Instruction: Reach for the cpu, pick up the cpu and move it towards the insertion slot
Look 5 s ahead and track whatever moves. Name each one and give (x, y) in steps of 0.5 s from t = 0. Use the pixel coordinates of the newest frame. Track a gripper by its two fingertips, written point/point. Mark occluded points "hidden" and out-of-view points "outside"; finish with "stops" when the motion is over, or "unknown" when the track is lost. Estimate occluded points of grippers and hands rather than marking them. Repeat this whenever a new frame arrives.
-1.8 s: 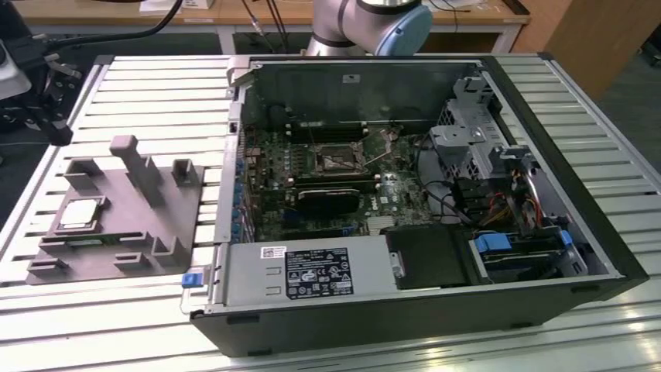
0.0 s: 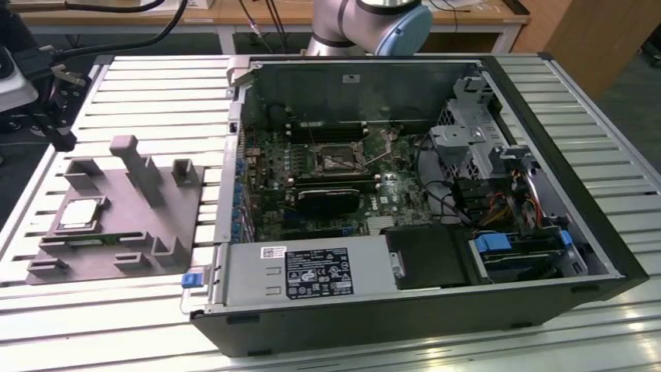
gripper: (64, 146)/(69, 146) (65, 147)/(70, 147) (65, 149)/(70, 149) (66, 150)/(71, 150) (66, 152)/(71, 152) (67, 154)/(72, 154) (68, 155)/(73, 155) (70, 157)/(75, 157) (71, 159)/(76, 159) stops

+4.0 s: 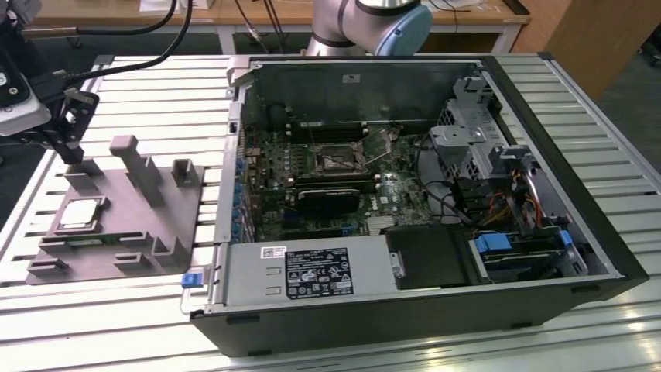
gripper: (71, 159)/(76, 159) (72, 161)/(77, 161) (73, 163)/(78, 163) (73, 165)/(78, 165) (73, 167)/(78, 167) (72, 169)/(77, 169) (72, 171)/(77, 171) (72, 173)/(77, 173) (72, 174)/(77, 174) stops

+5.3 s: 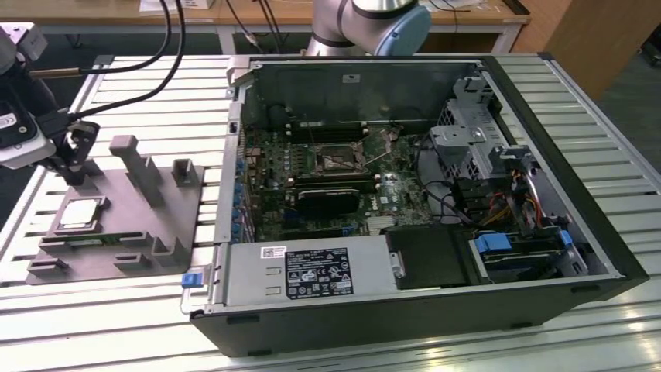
gripper: (73, 181)/(78, 181) (73, 183)/(78, 183) (72, 186)/(77, 186) (71, 188)/(76, 188) (70, 191)/(75, 191) (70, 193)/(75, 193) (69, 196)/(74, 196) (68, 198)/(74, 198) (68, 201)/(73, 201) (68, 205)/(73, 205) (68, 208)/(73, 208)

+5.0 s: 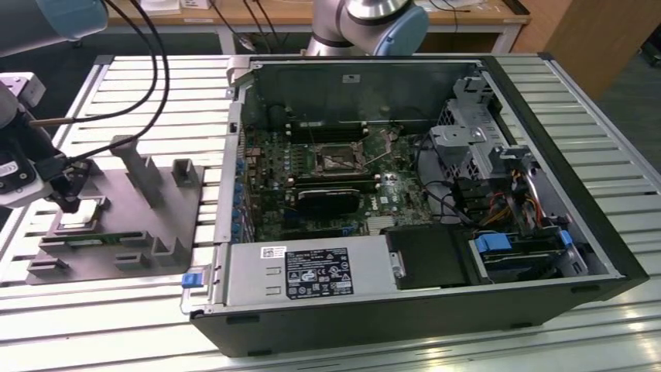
gripper: (68, 208)/(73, 208) (68, 210)/(73, 210) (67, 210)/(75, 209) (64, 210)/(77, 209) (57, 210)/(85, 208) (48, 210)/(93, 207) (48, 211)/(96, 208) (49, 212)/(97, 209) (51, 213)/(98, 210) stops

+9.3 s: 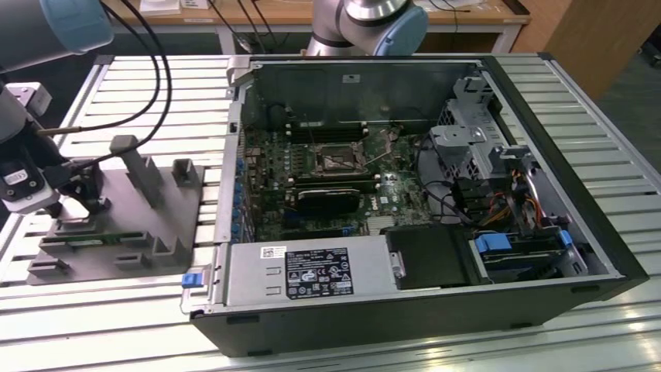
silver square cpu: (73, 207) (72, 205) (70, 204) (69, 202) (67, 200) (65, 198) (62, 195) (58, 192) (54, 188) (51, 185) (47, 181)
gripper: (55, 212)/(93, 209) (53, 210)/(92, 207) (52, 209)/(90, 206) (50, 207)/(89, 204) (49, 206)/(88, 203) (46, 204)/(86, 200) (43, 201)/(83, 197) (39, 197)/(80, 194) (35, 194)/(76, 190) (31, 190)/(72, 186) (26, 186)/(69, 182)

